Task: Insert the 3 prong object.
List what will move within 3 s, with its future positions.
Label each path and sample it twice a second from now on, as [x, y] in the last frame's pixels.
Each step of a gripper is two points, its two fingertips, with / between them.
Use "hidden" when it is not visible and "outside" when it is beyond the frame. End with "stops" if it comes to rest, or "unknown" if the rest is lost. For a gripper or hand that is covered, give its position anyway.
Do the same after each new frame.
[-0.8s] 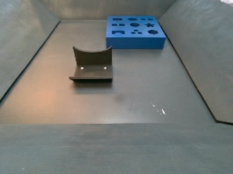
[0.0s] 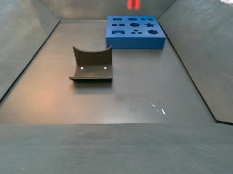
red three-prong peg: [134, 3] [135, 10] [136, 16] [137, 19] [138, 21] [138, 25] [139, 25]
robot gripper: outside [127, 8]/[144, 7] [127, 15]/[145, 14] [128, 19]/[145, 17] [129, 22]/[146, 20] [129, 28]/[145, 25] [131, 29]/[146, 27]

